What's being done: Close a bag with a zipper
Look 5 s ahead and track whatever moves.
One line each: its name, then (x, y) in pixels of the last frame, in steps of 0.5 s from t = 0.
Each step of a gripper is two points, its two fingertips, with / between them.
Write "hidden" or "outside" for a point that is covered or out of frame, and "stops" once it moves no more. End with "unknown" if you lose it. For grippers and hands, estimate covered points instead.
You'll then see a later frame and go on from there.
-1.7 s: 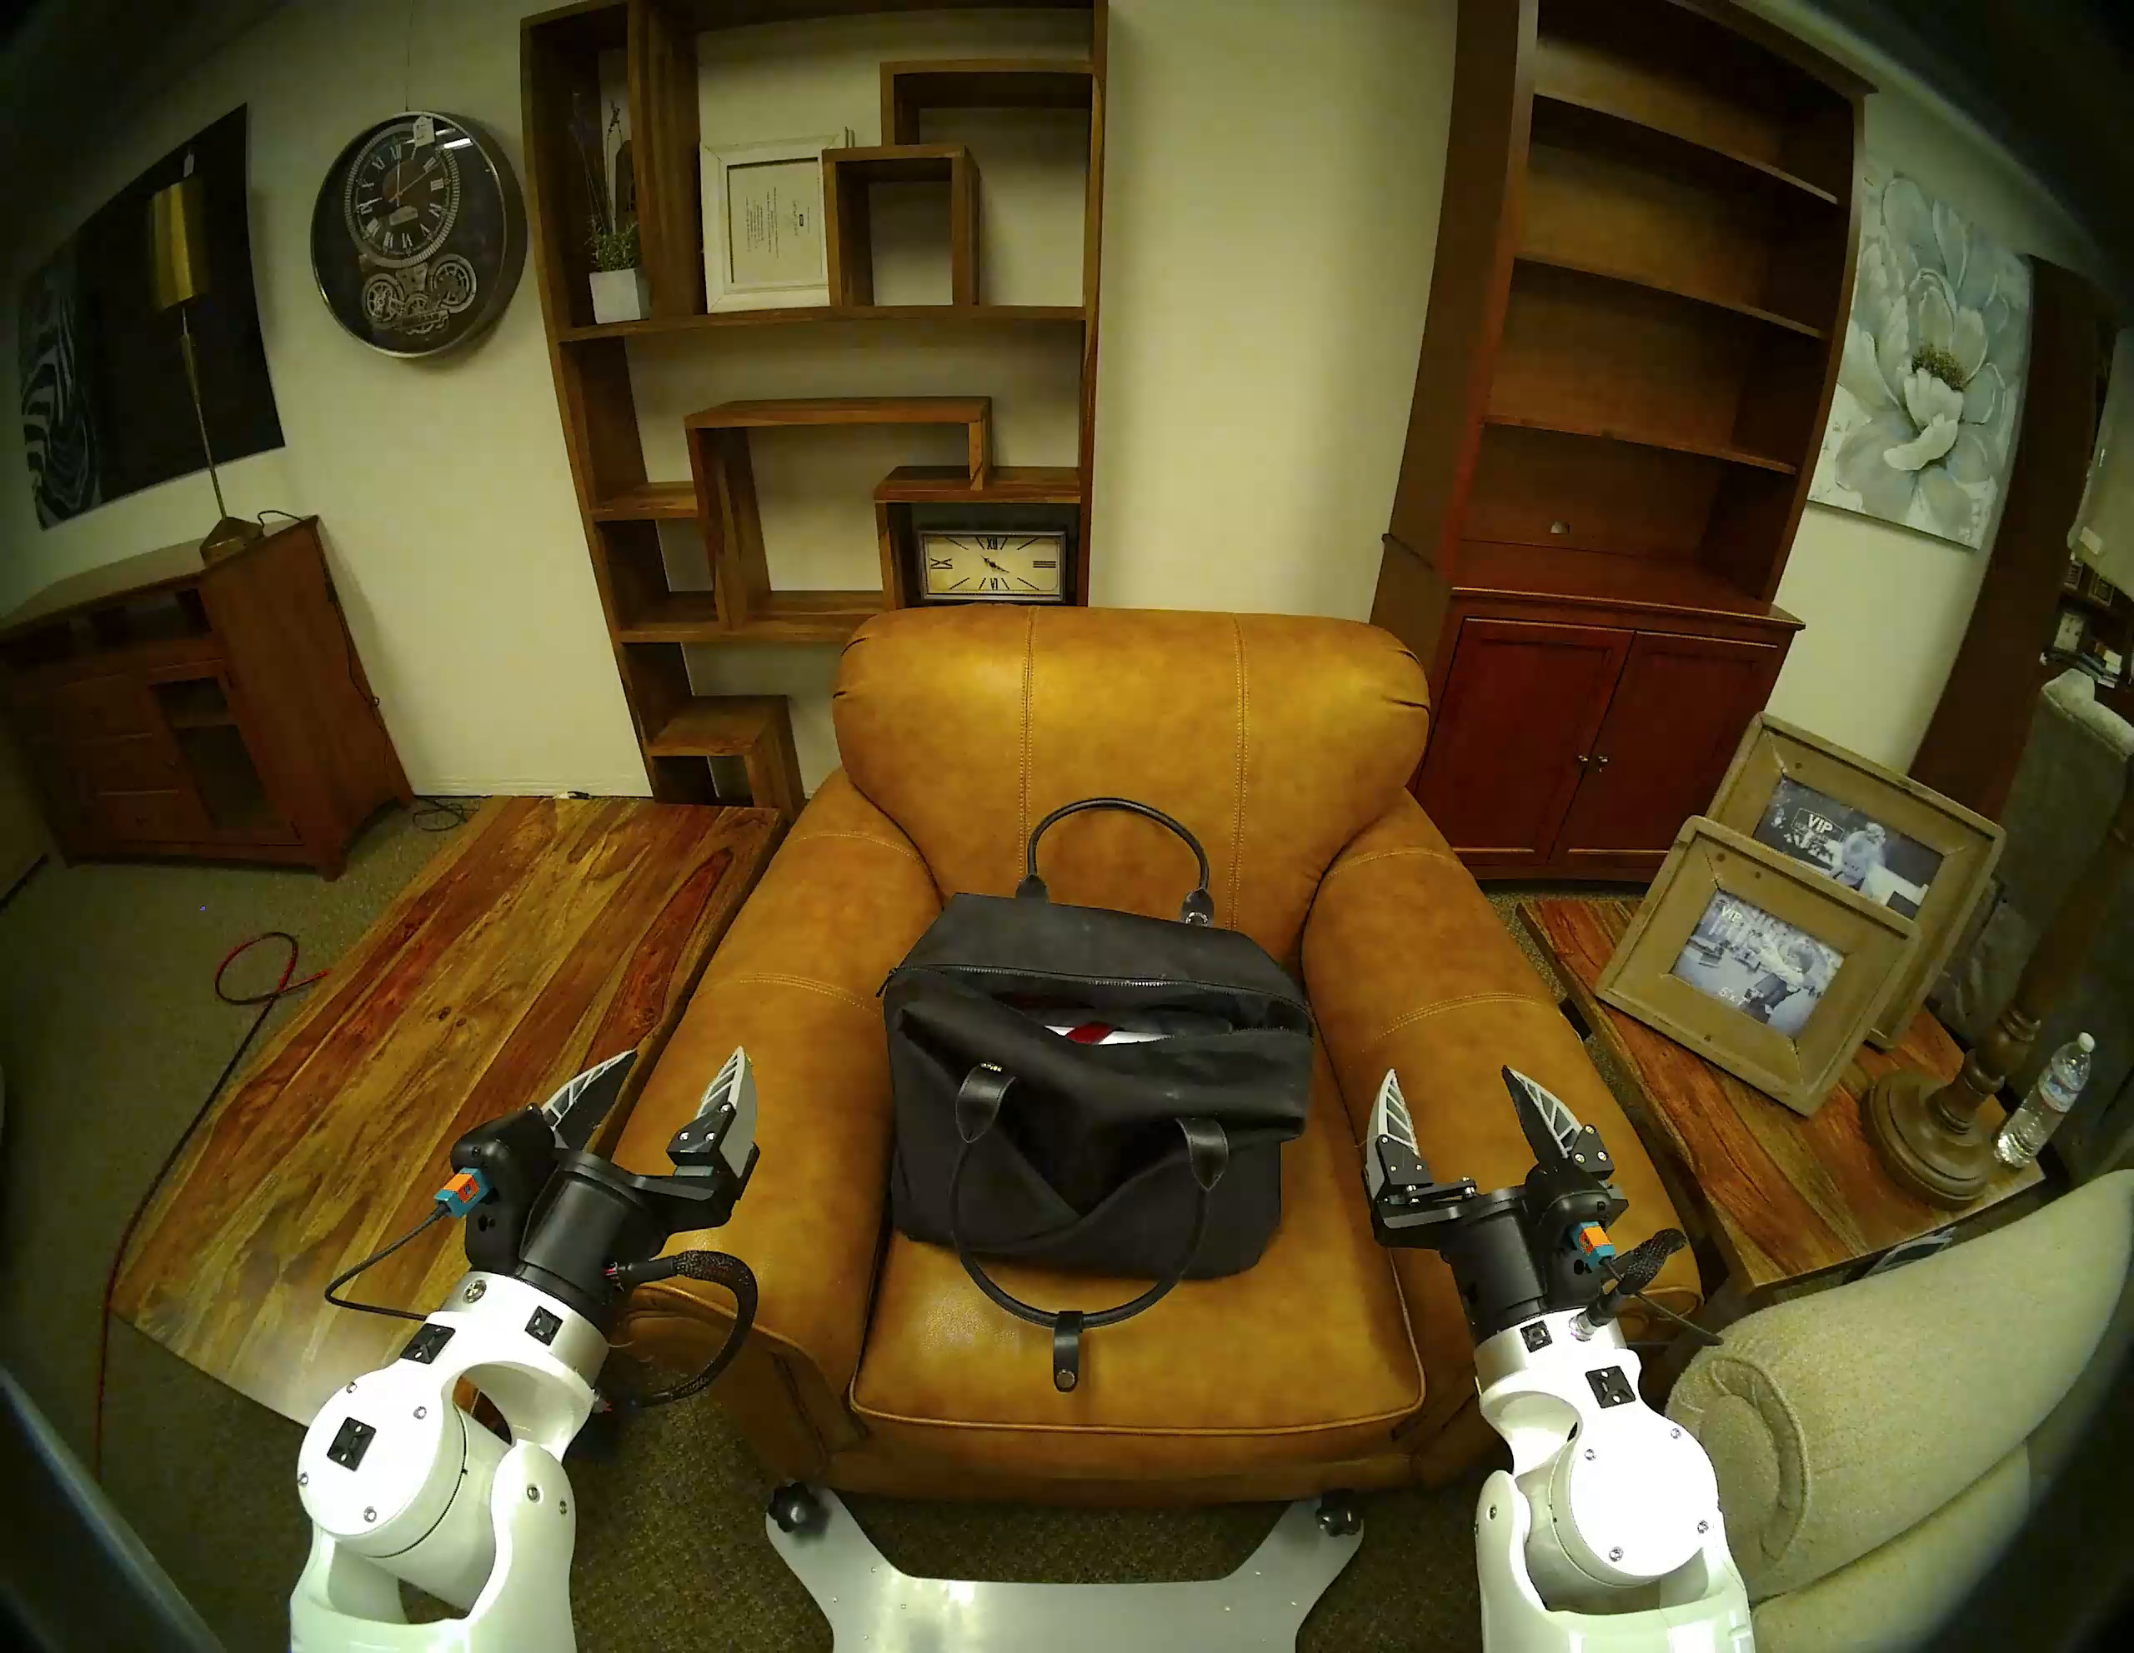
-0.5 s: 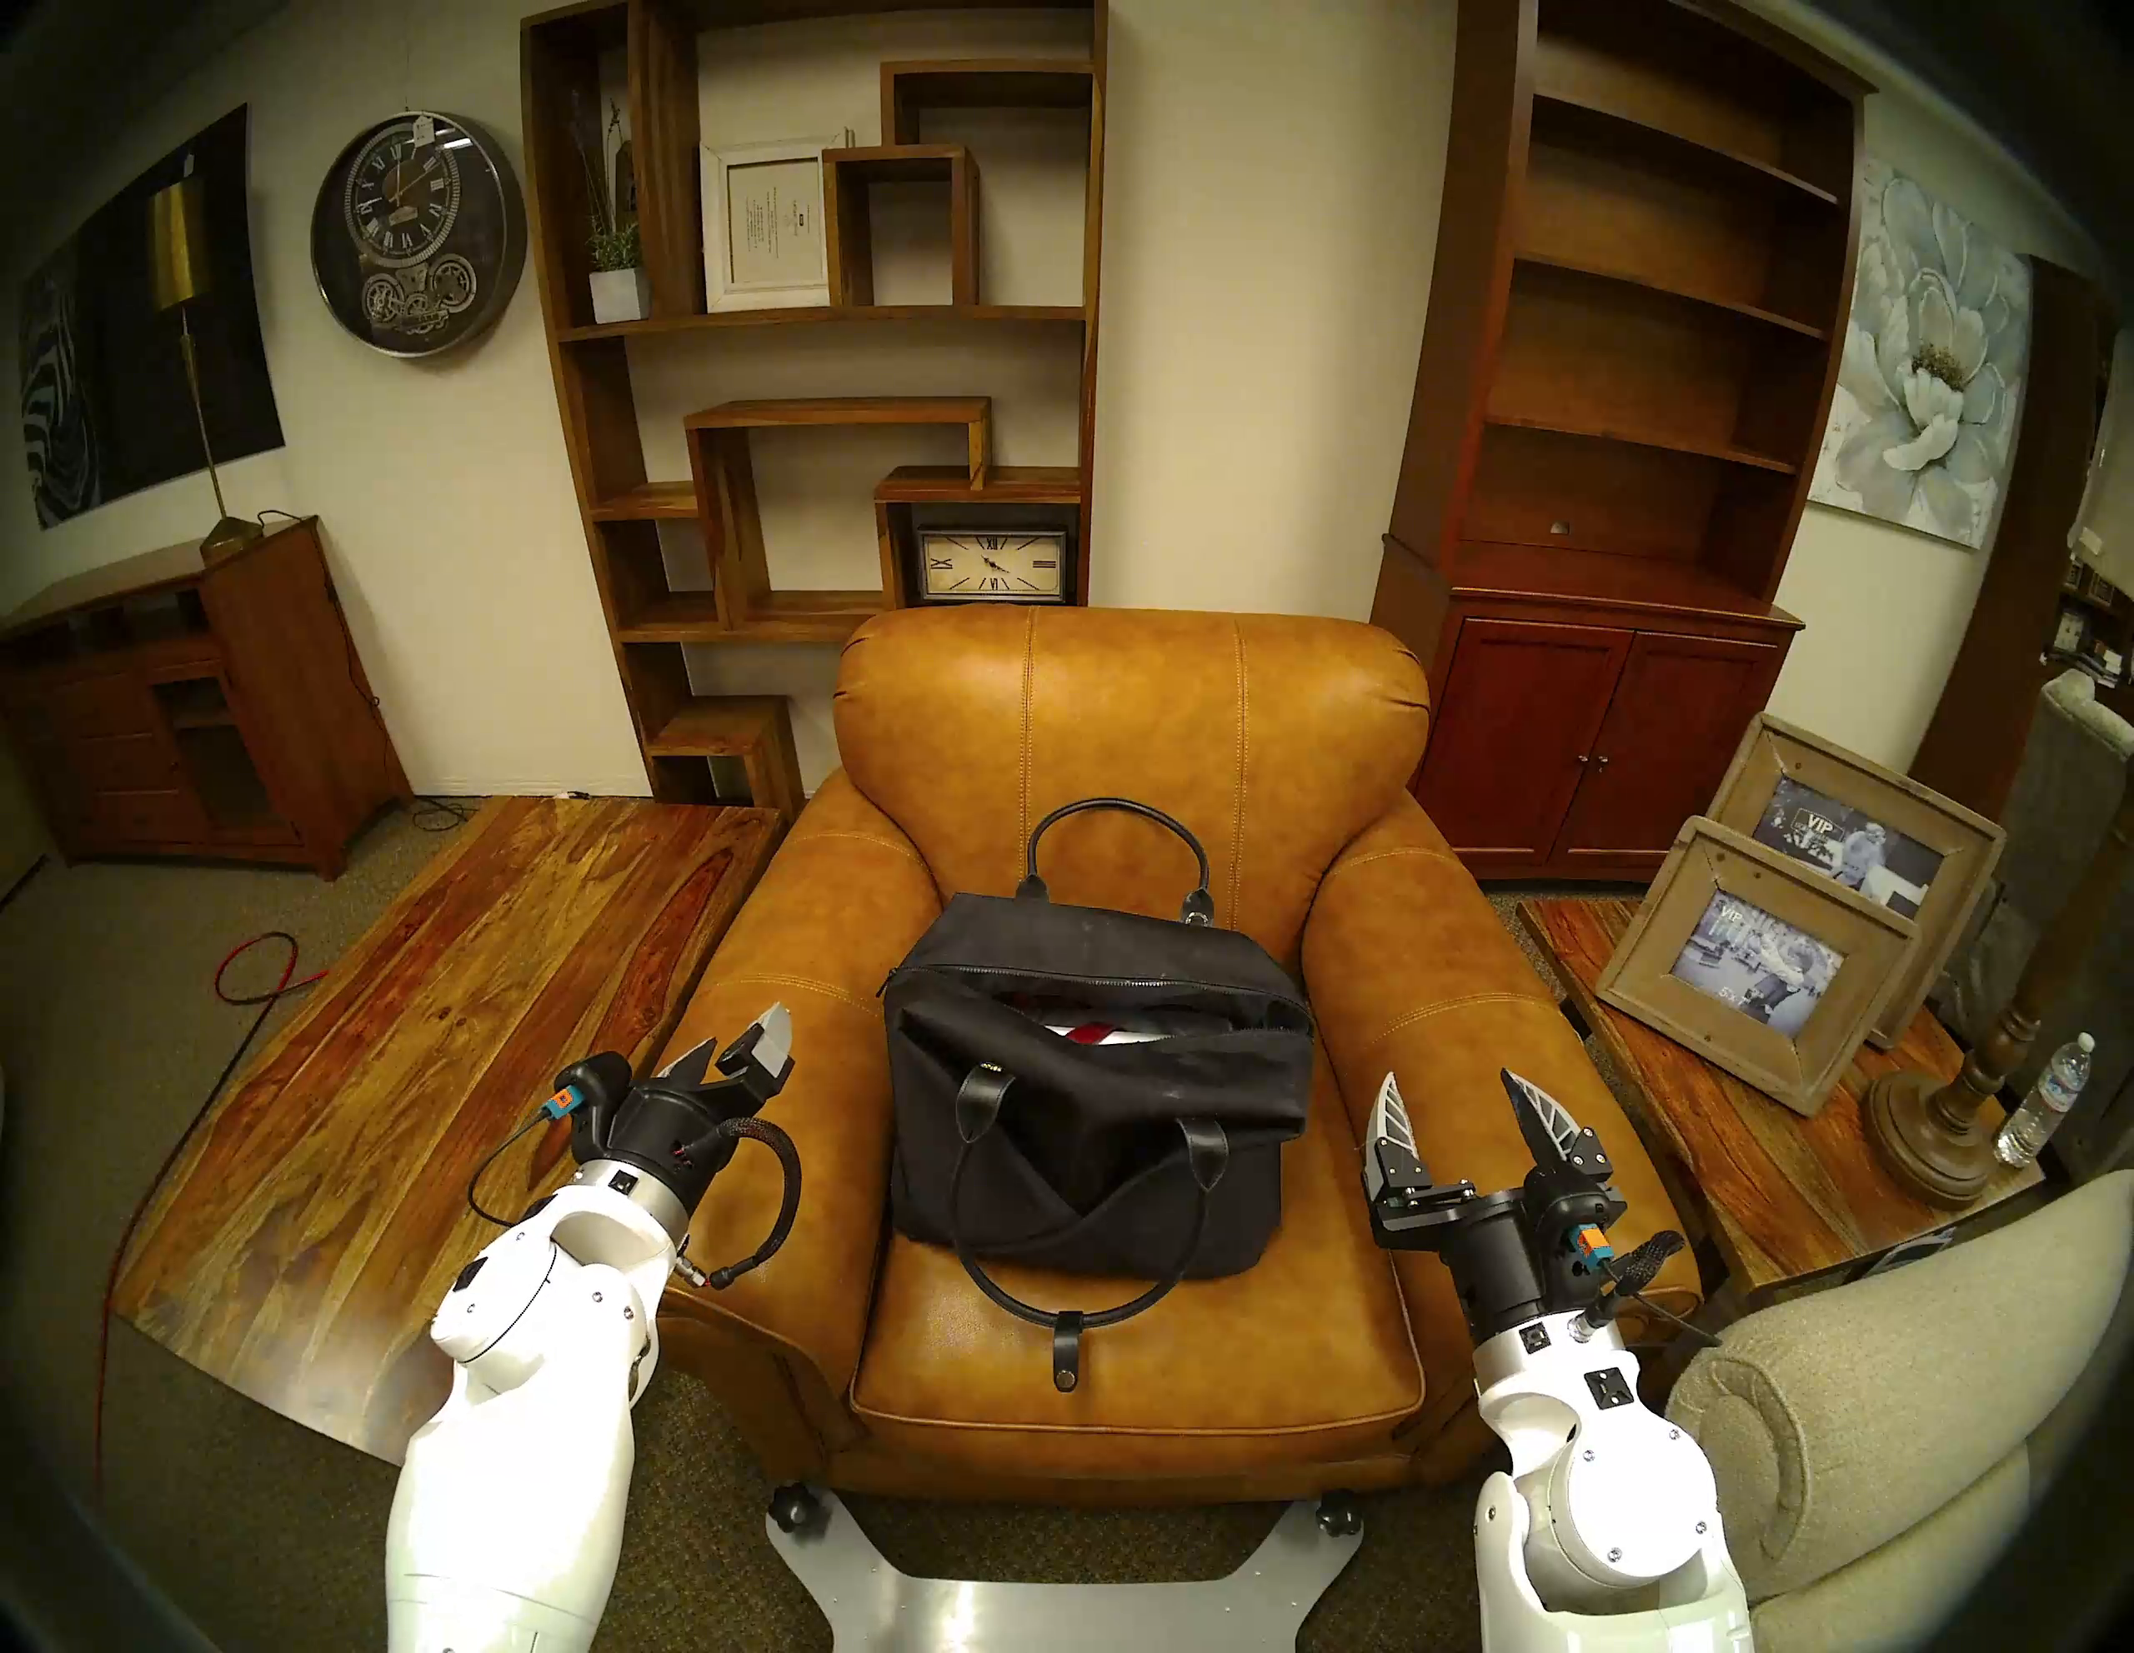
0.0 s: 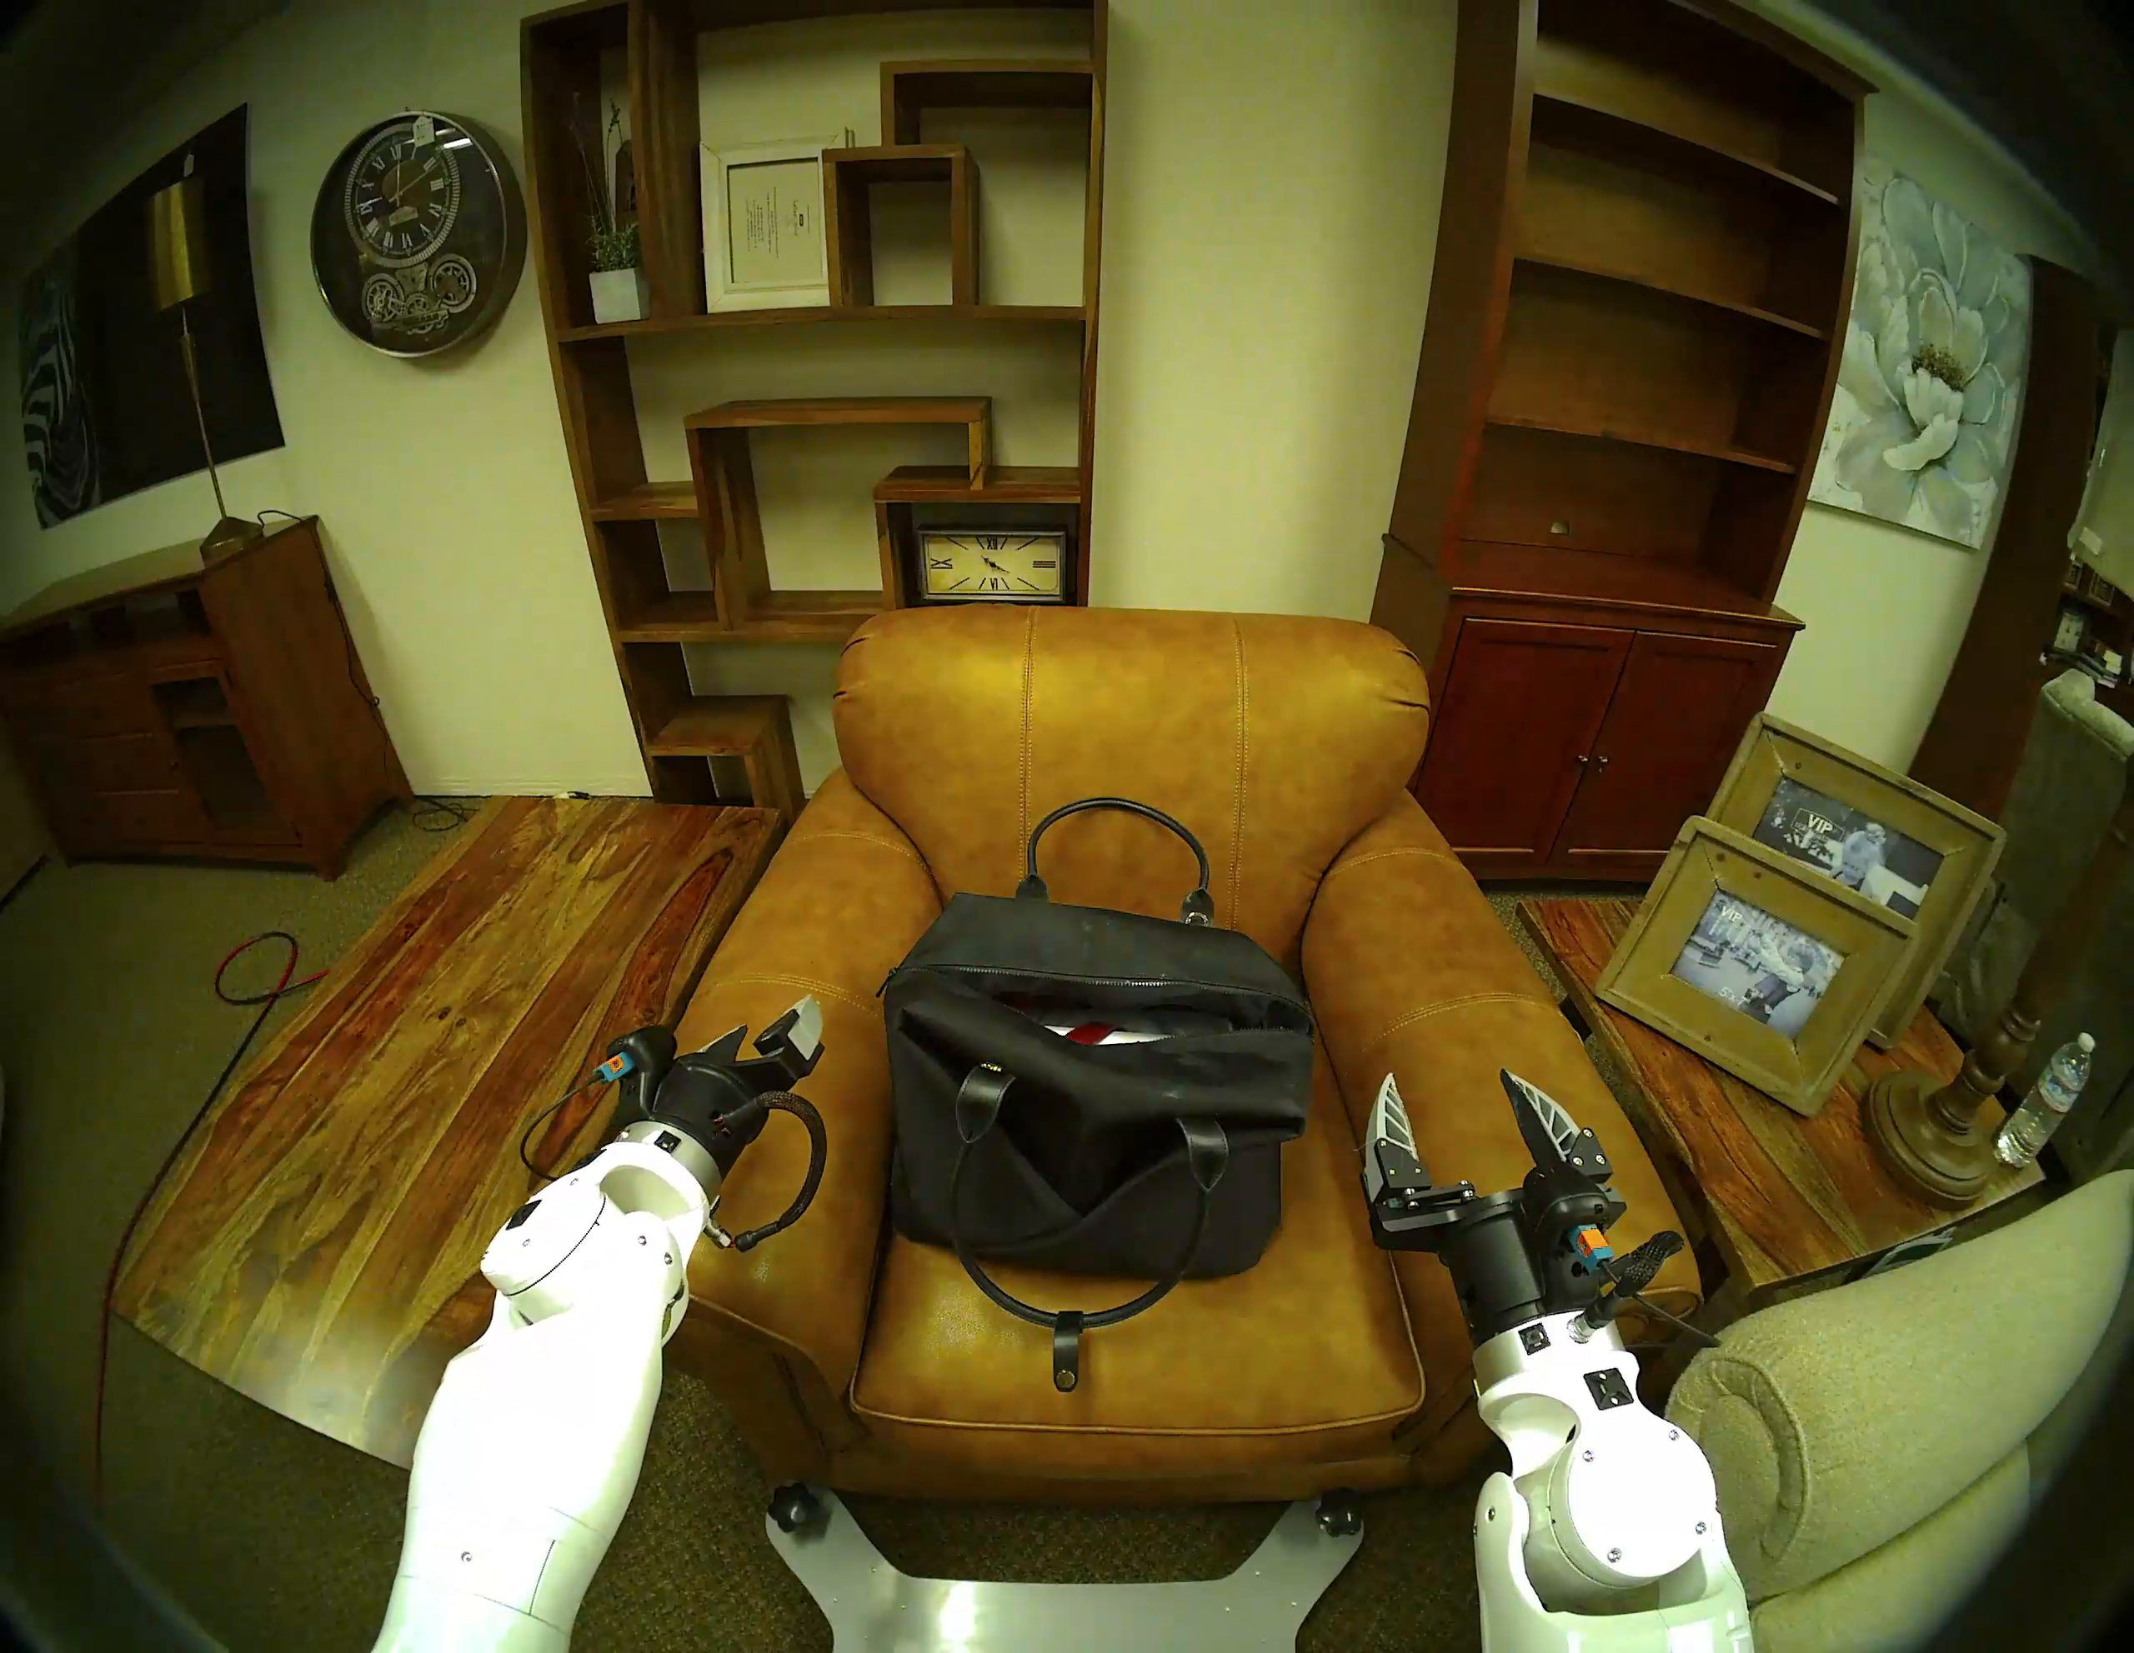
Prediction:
robot's left gripper: (747, 1022)/(813, 992) (775, 999)/(846, 982) (804, 977)/(874, 967) (822, 990)/(887, 978) (837, 986)/(899, 971) (864, 980)/(922, 966) (865, 970)/(922, 958) (857, 978)/(907, 968) (867, 978)/(917, 968) (880, 981)/(919, 973) (886, 976)/(908, 971)

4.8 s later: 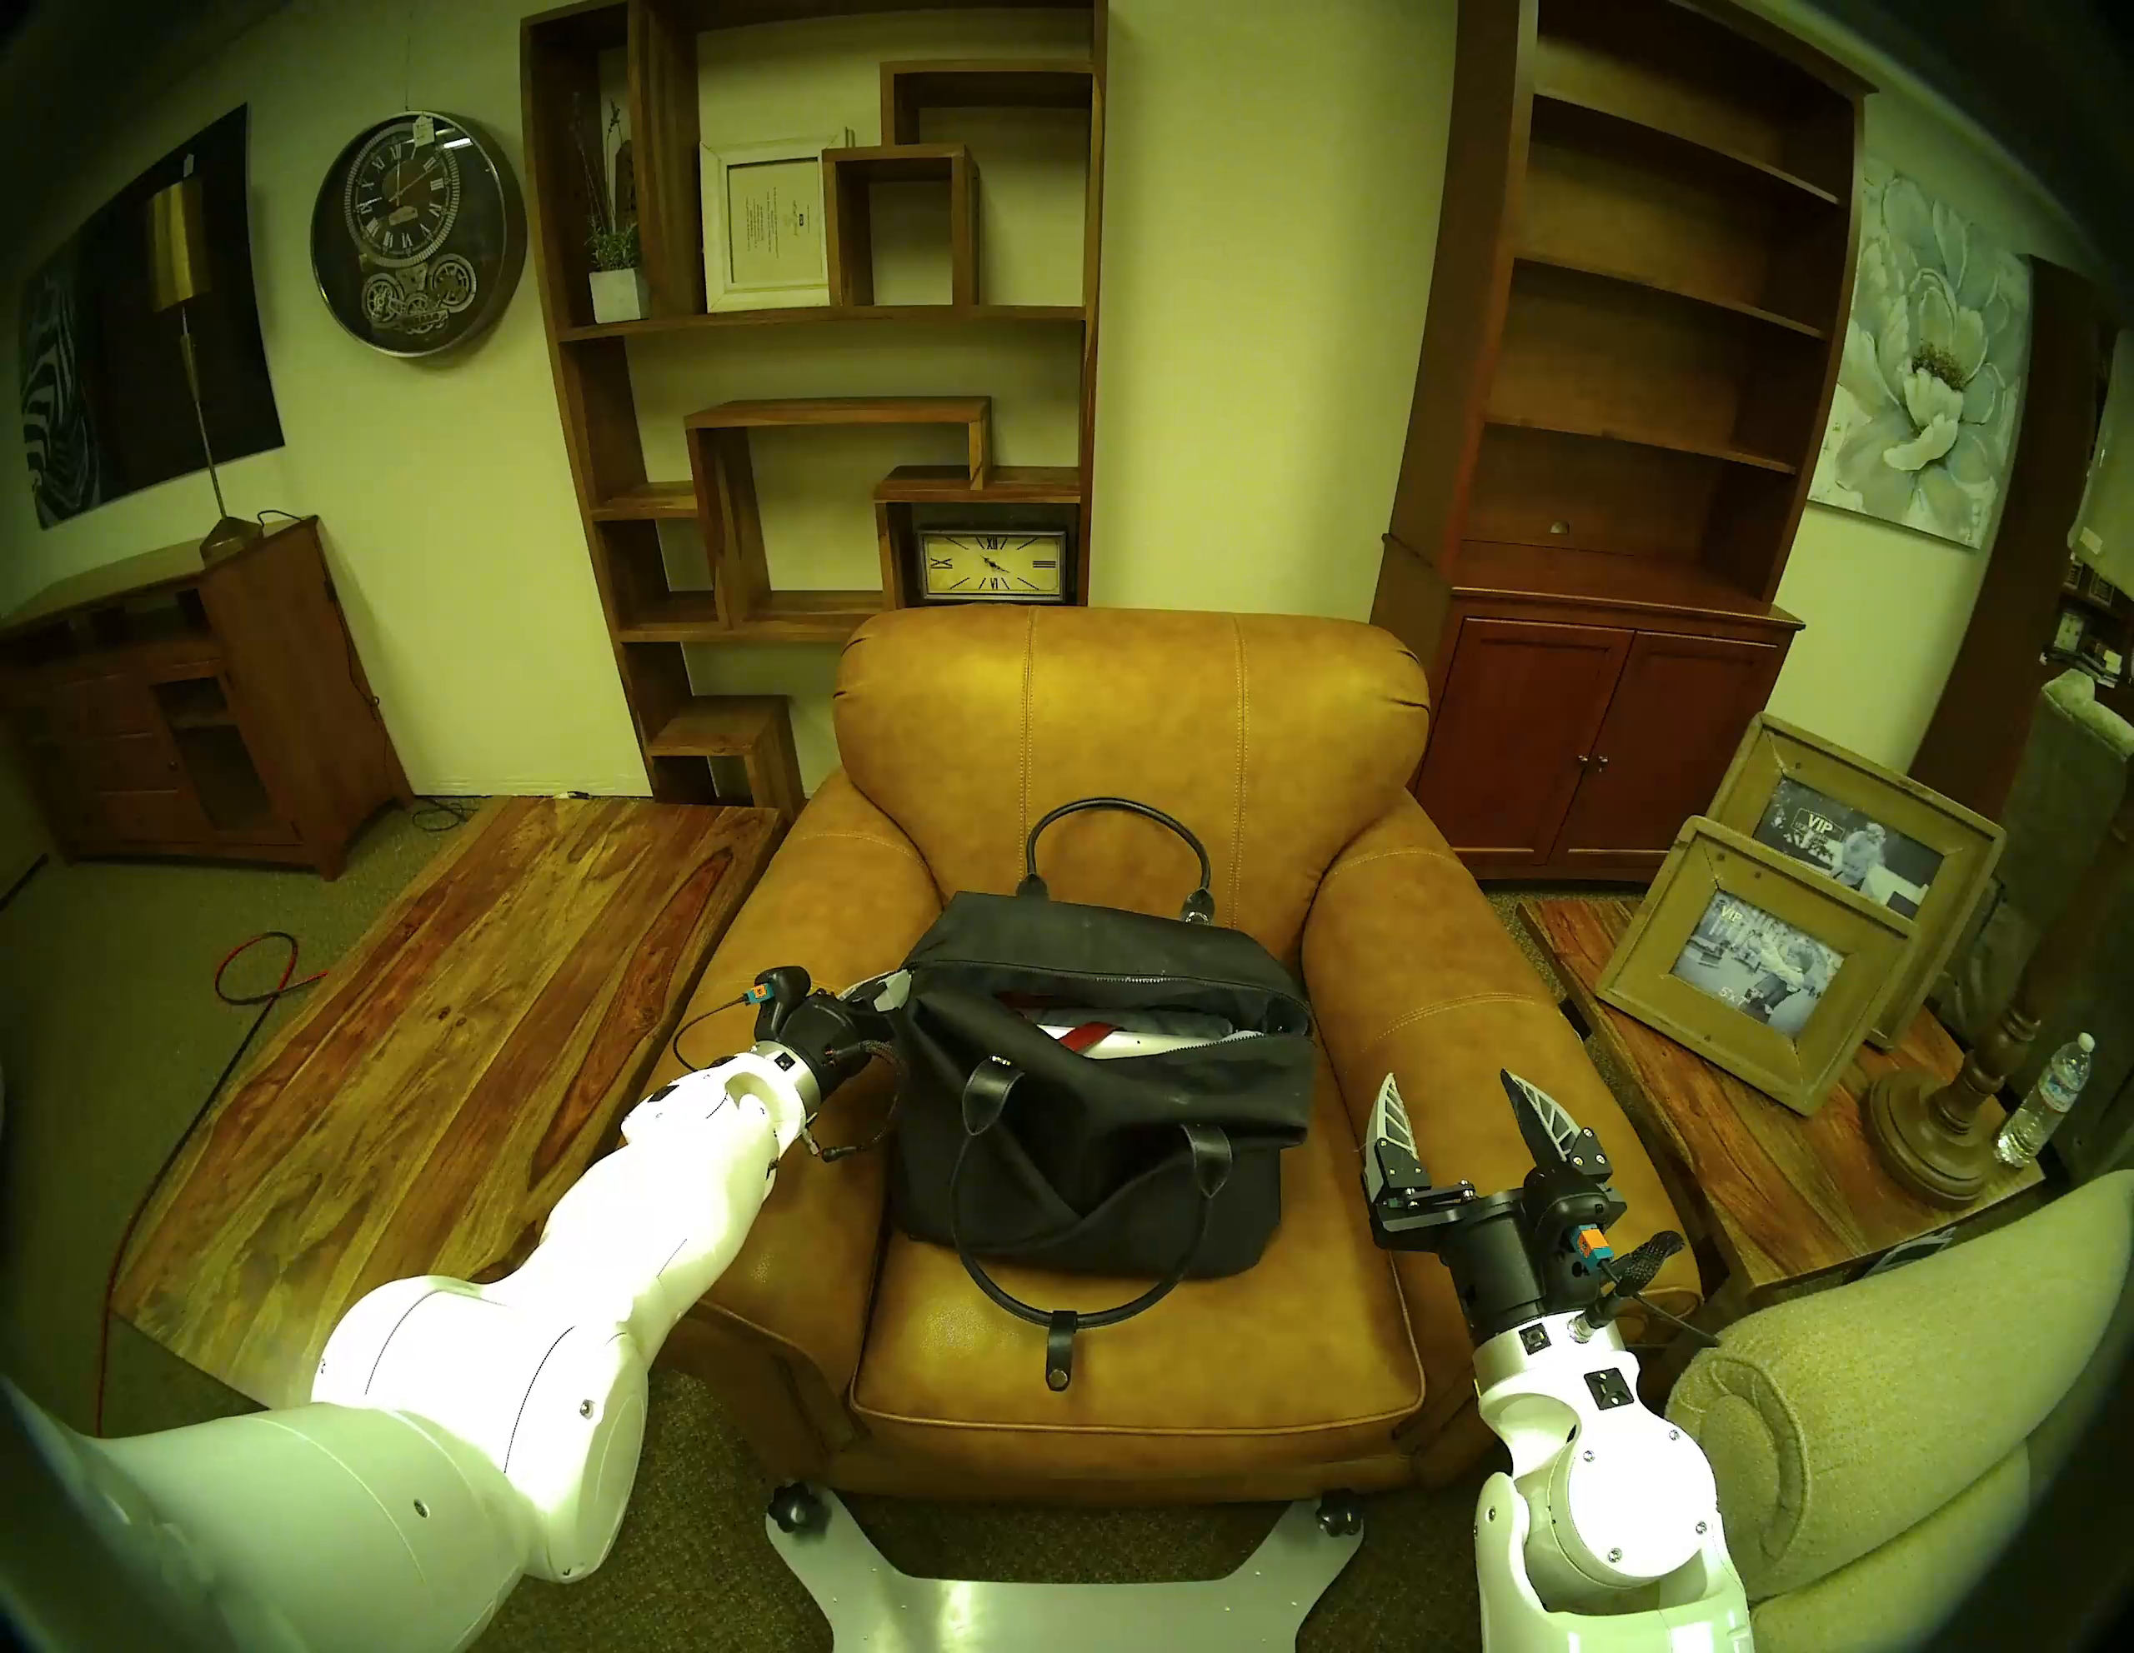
robot's left gripper: (882, 974)/(917, 966) (875, 991)/(895, 986) (856, 1009)/(897, 998) (865, 1006)/(913, 992) (870, 1003)/(915, 985) (876, 979)/(916, 962) (889, 968)/(917, 957) (878, 981)/(906, 970) stops

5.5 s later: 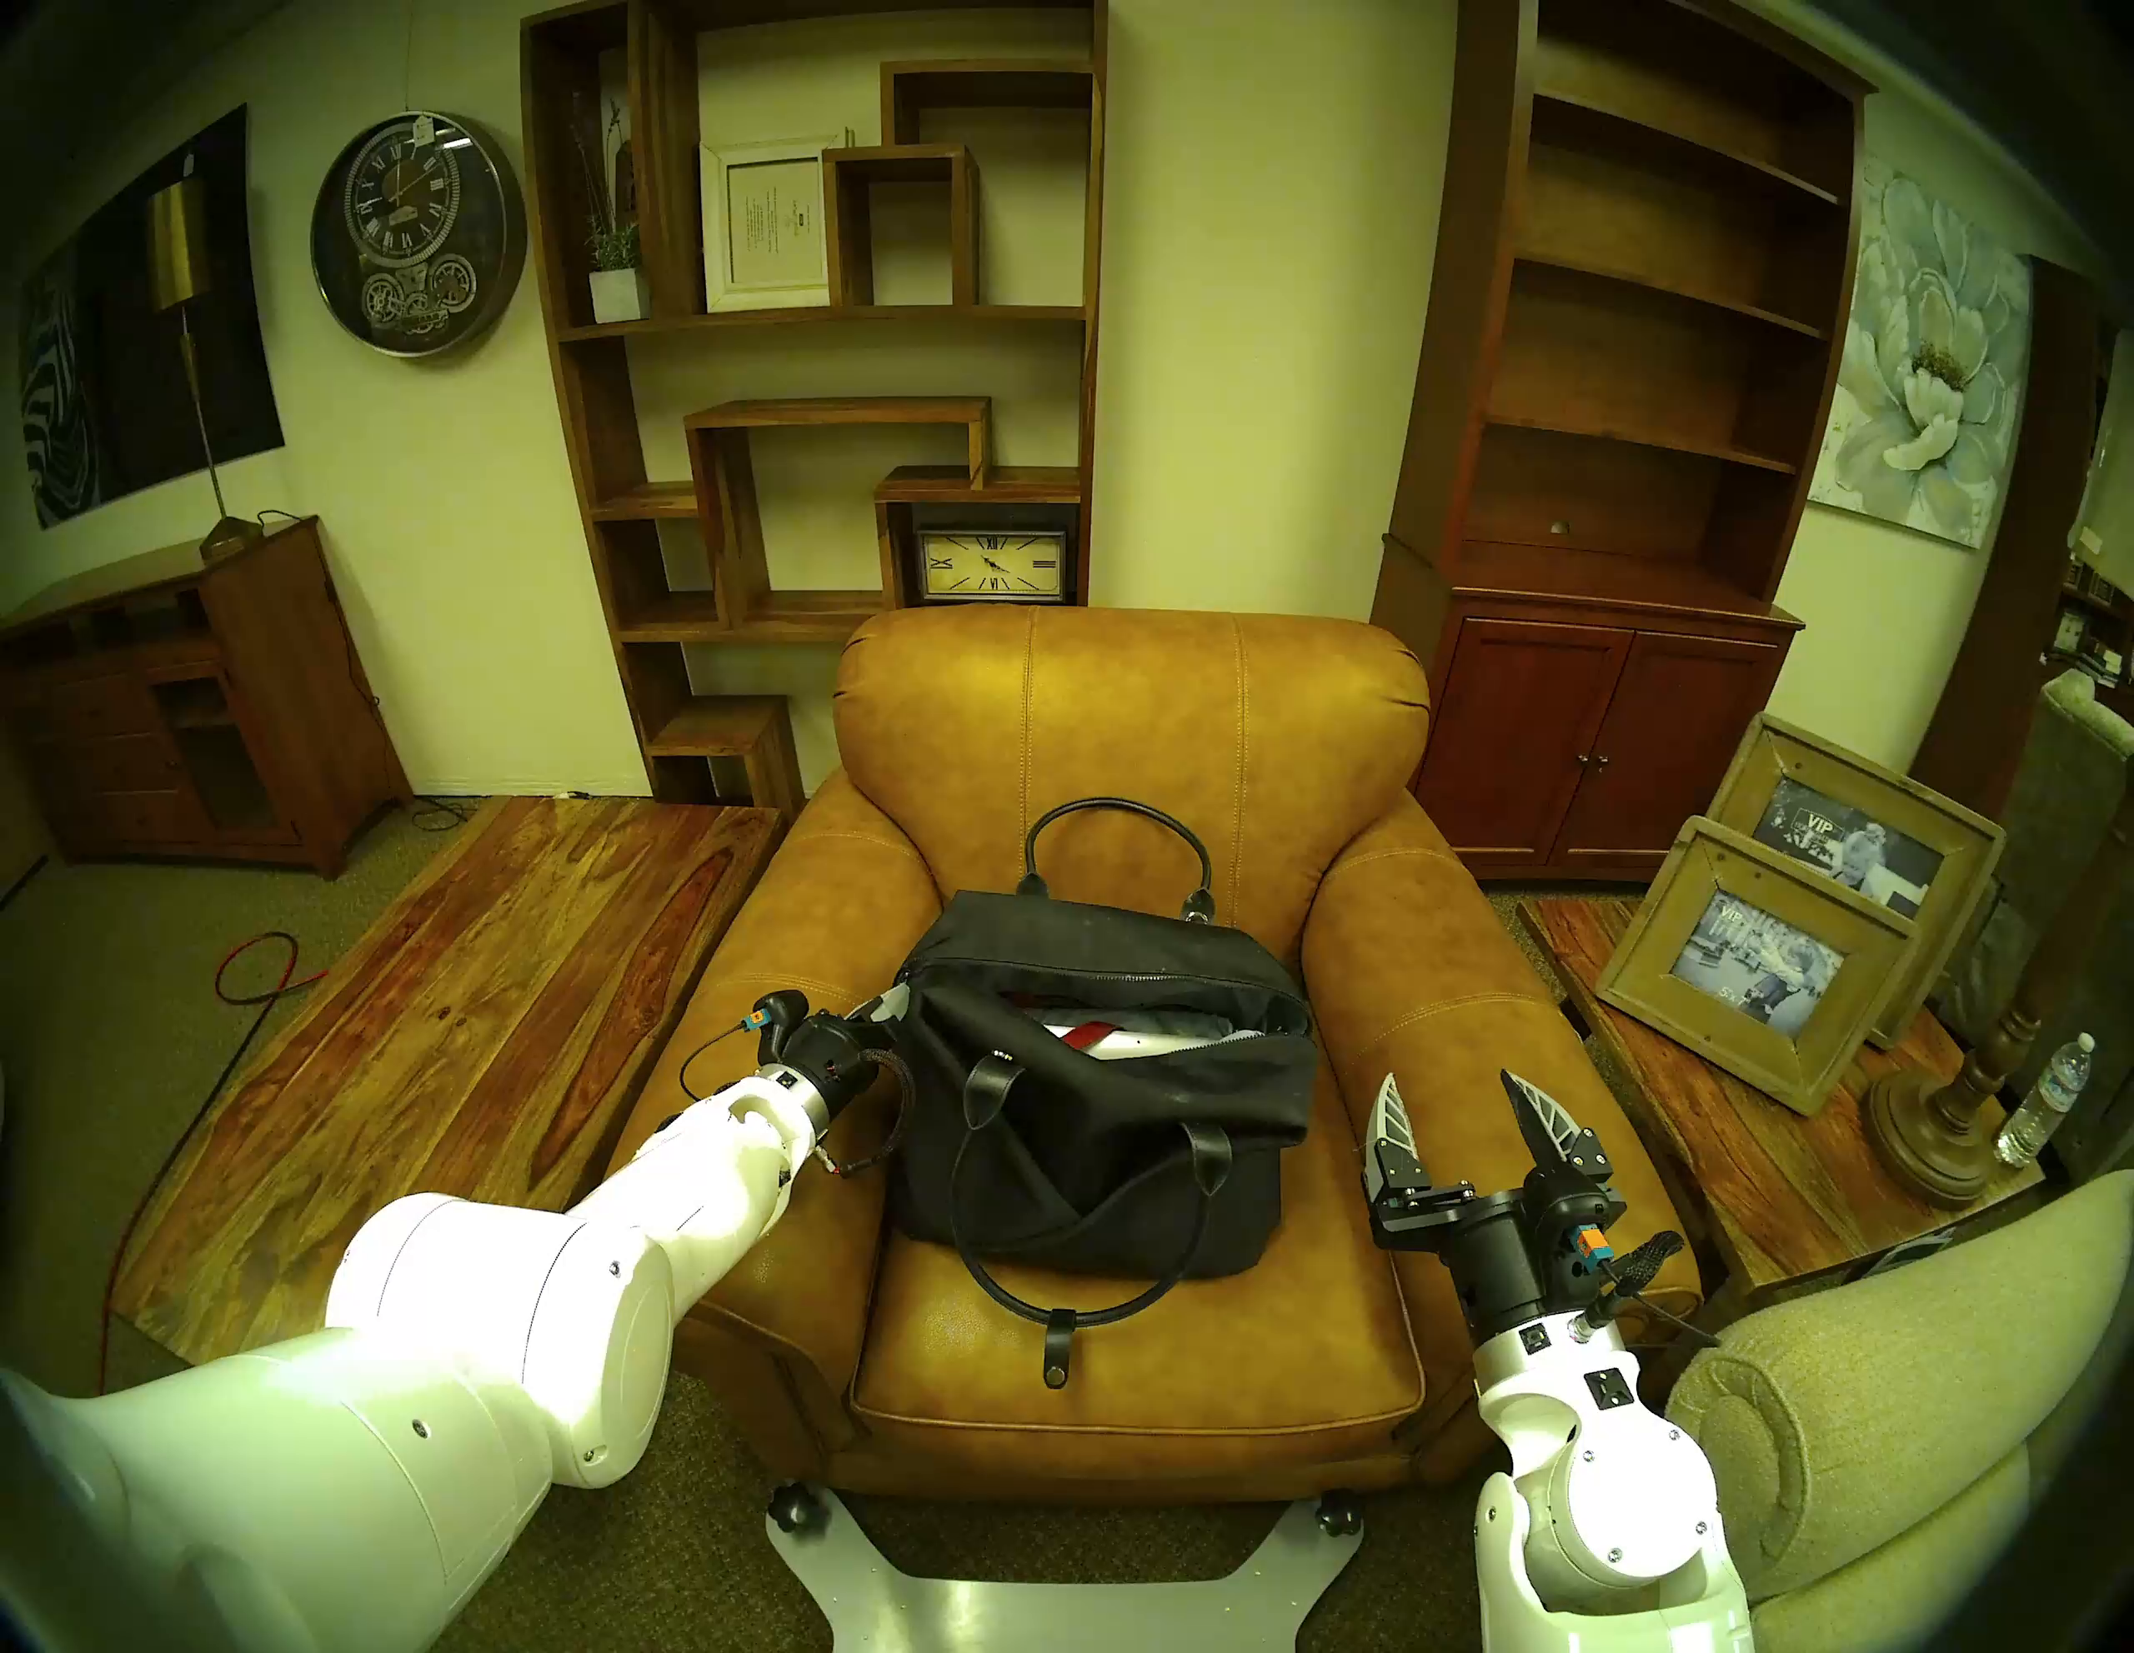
robot's left gripper: (890, 990)/(912, 979) (899, 986)/(910, 982) (907, 967)/(911, 966) (922, 950)/(924, 949) (963, 929)/(966, 929) (984, 917)/(986, 918) (988, 906)/(990, 907) (1020, 875)/(1022, 877) (986, 851)/(989, 855) (863, 893)/(915, 934) (844, 1000)/(893, 1042)
robot's right gripper: (1498, 1069)/(1384, 1073) (1498, 1069)/(1384, 1073) (1497, 1069)/(1384, 1074) (1497, 1070)/(1384, 1074) (1496, 1072)/(1383, 1076) (1495, 1074)/(1383, 1077) (1494, 1075)/(1382, 1079) (1494, 1075)/(1382, 1079) (1494, 1074)/(1382, 1079) (1479, 1069)/(1368, 1074) (1335, 1020)/(1228, 1042)

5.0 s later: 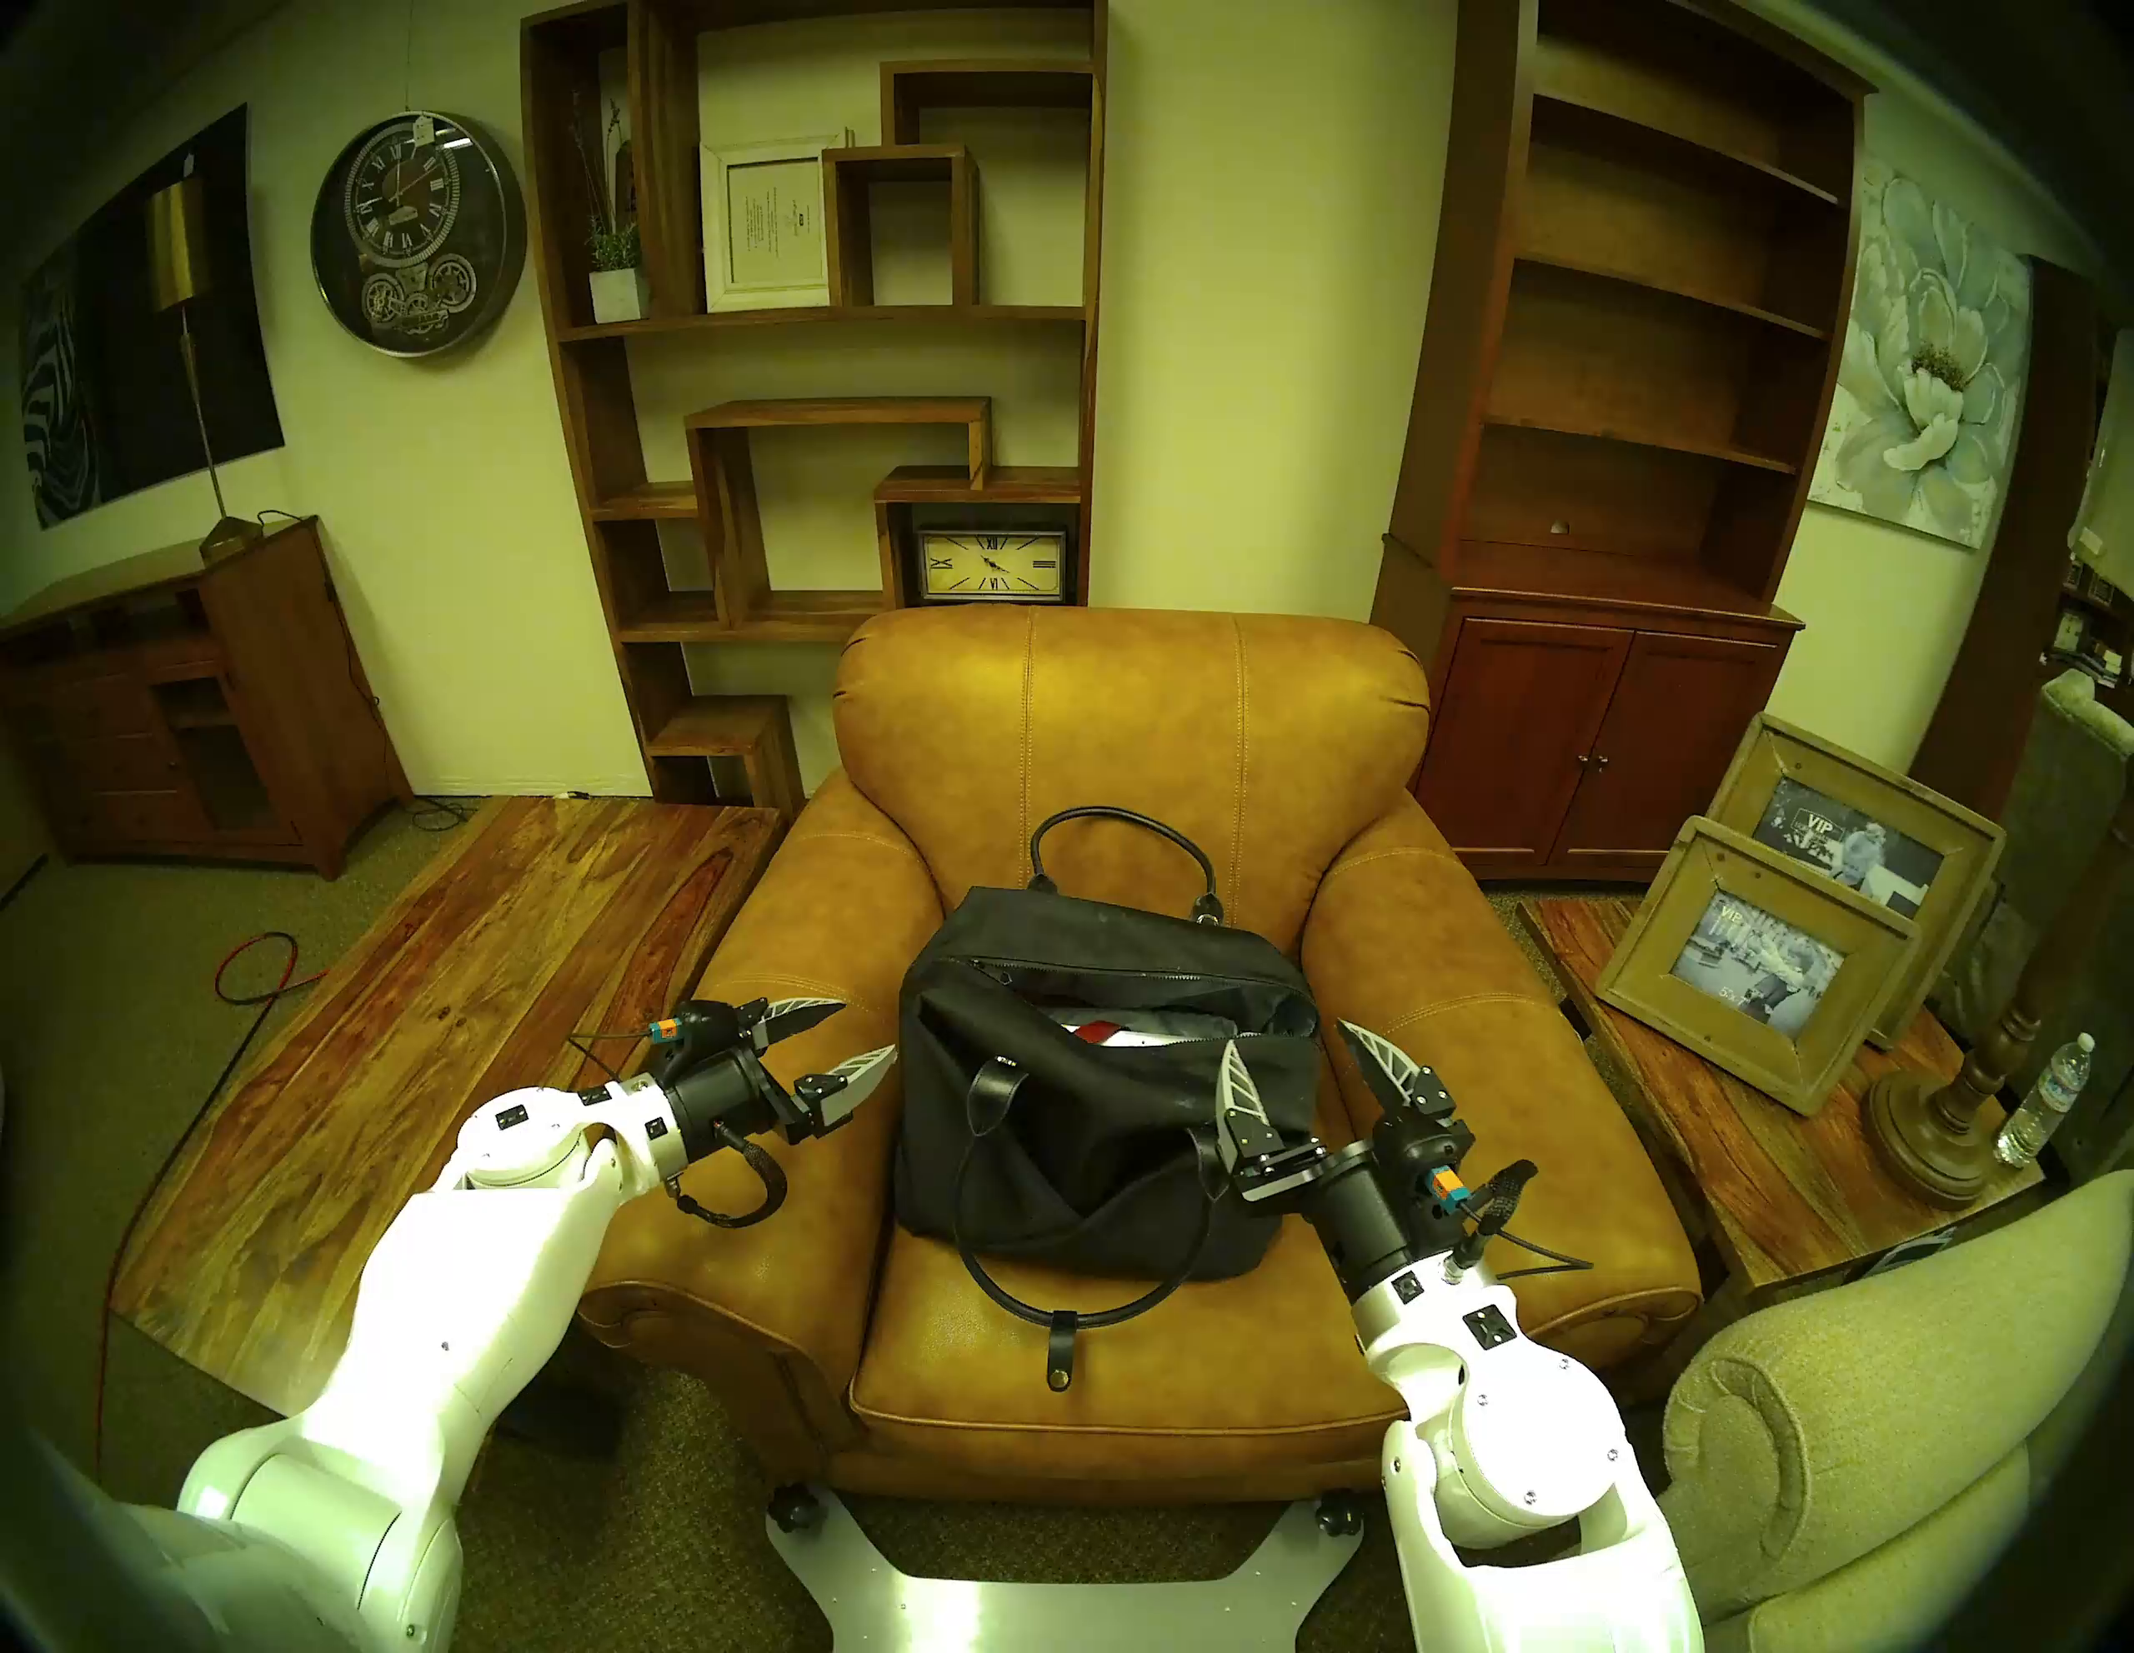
robot's left gripper: (844, 1000)/(893, 1042) (818, 1008)/(871, 1054) (803, 1015)/(859, 1060) (784, 1008)/(847, 1052) (768, 1011)/(836, 1051) (759, 1013)/(831, 1050) stops
robot's right gripper: (1335, 1020)/(1228, 1042) (1219, 1028)/(1124, 1055) (1170, 1022)/(1082, 1042) (1089, 1022)/(1005, 1050) (1075, 983)/(994, 1008) (1069, 950)/(990, 963) (1056, 934)/(980, 938) (1045, 938)/(974, 930) (1028, 951)/(963, 934) (997, 957)/(935, 940) (1003, 953)/(941, 941)

